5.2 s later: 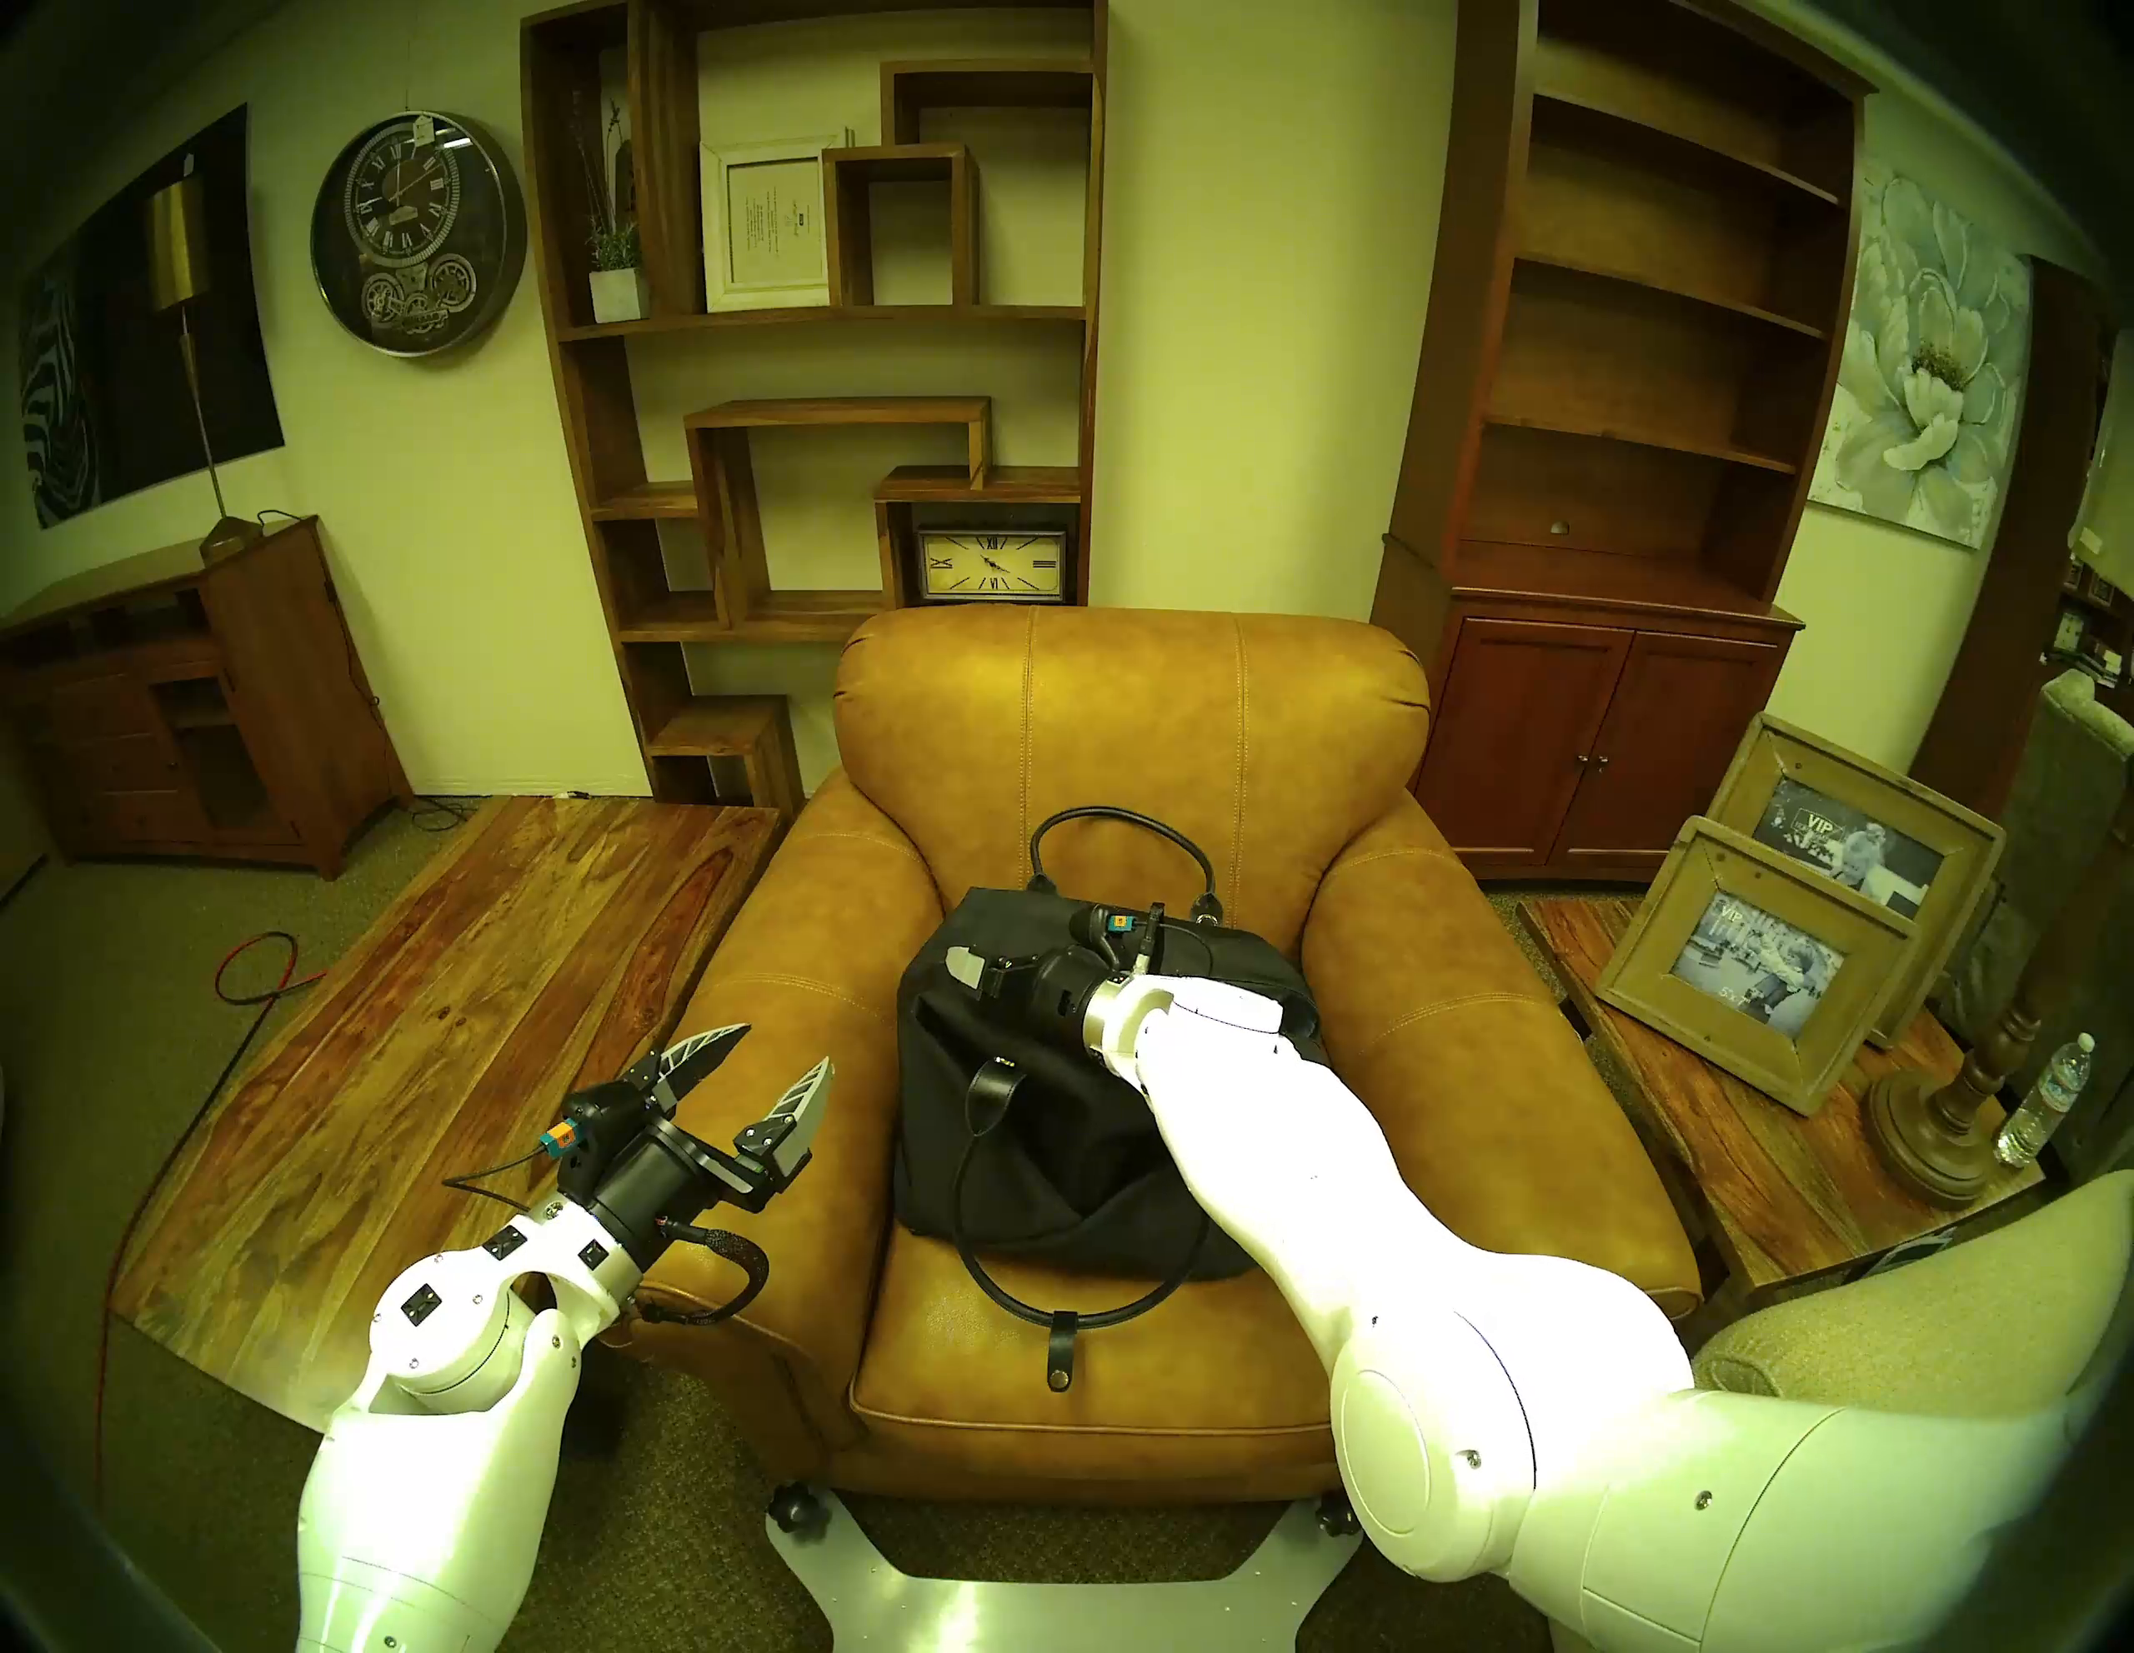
robot's right gripper: (1005, 960)/(943, 950) (1020, 987)/(959, 977) (1029, 997)/(968, 985) (1025, 987)/(965, 971) (1012, 978)/(953, 962) (1002, 979)/(952, 965) (986, 966)/(964, 960) (977, 968)/(963, 965) stops

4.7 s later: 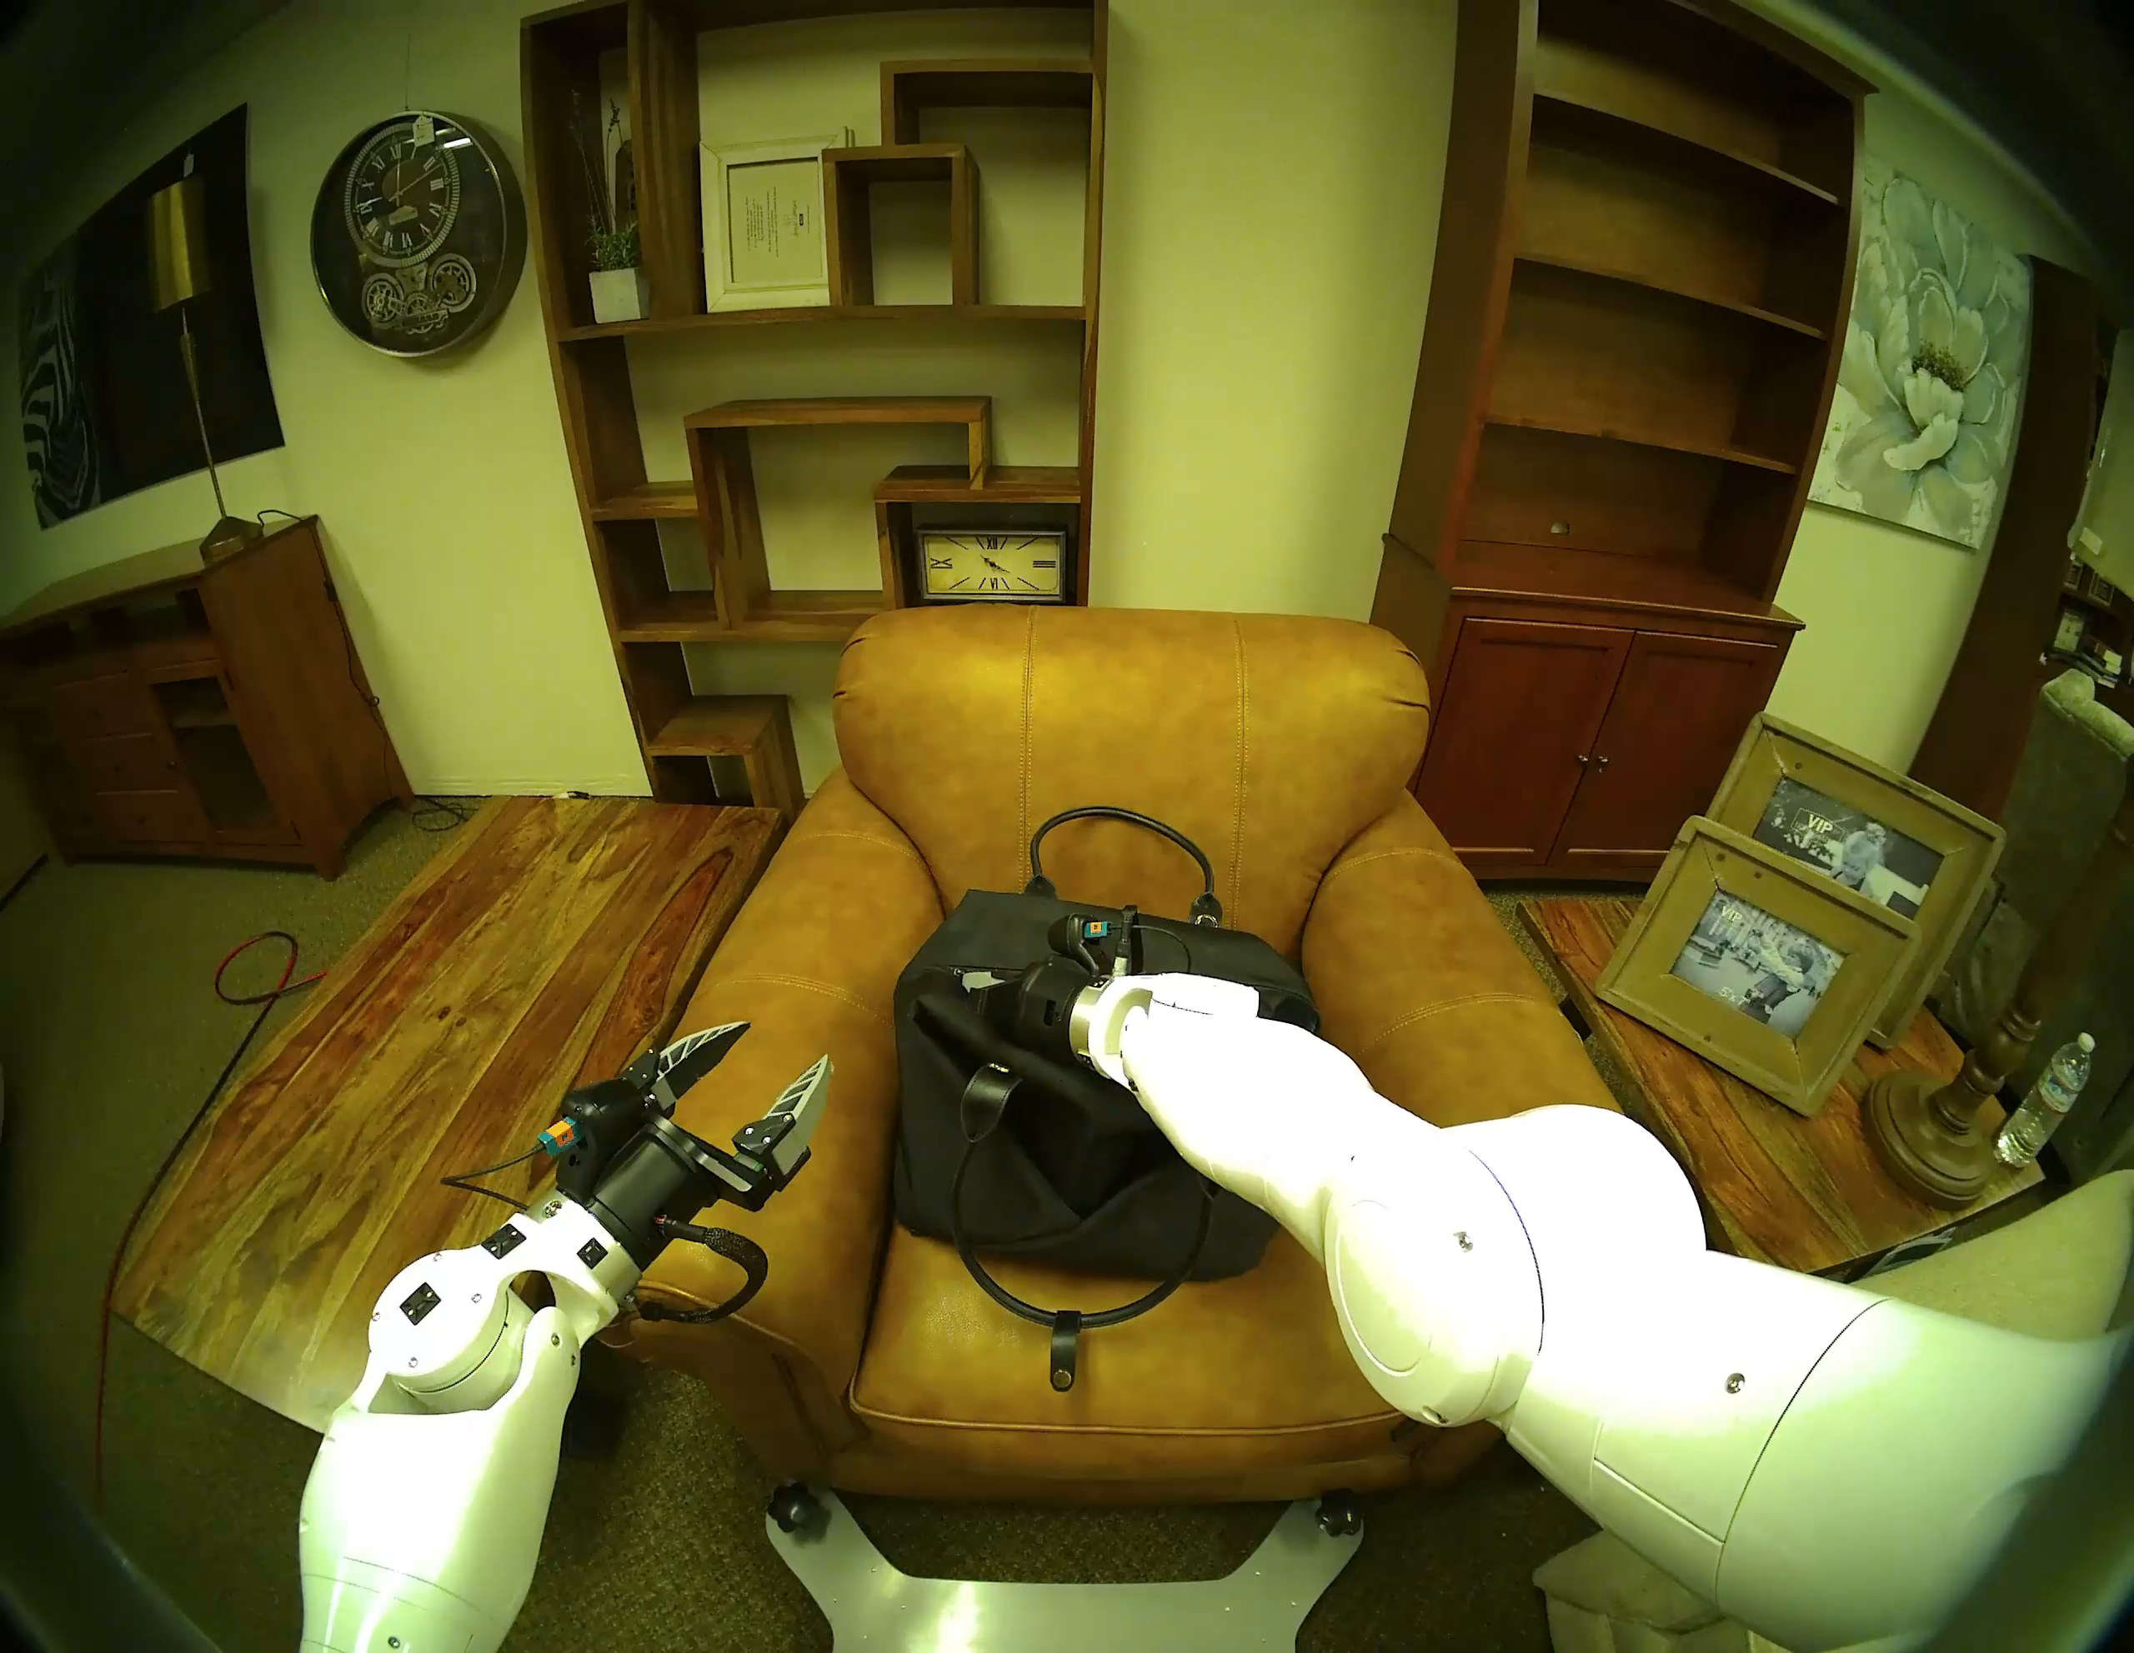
robot's left gripper: (750, 1021)/(829, 1053) (750, 1020)/(829, 1053) (750, 1020)/(829, 1052) (751, 1019)/(829, 1052) (798, 1018)/(875, 1052) (850, 1001)/(926, 1035) (864, 996)/(936, 1032) (902, 999)/(970, 1037) (935, 1018)/(957, 1031) (927, 1027)/(934, 1032) (921, 1035)/(928, 1039)
robot's right gripper: (964, 978)/(961, 978) (978, 966)/(976, 966) (996, 973)/(994, 973) (1016, 975)/(1014, 976) (1022, 977)/(1020, 978) (1021, 984)/(1018, 984) (1021, 987)/(1018, 987) (1024, 986)/(1022, 986) (1028, 985)/(1025, 985) (1050, 974)/(1048, 974) (1069, 979)/(1067, 979)

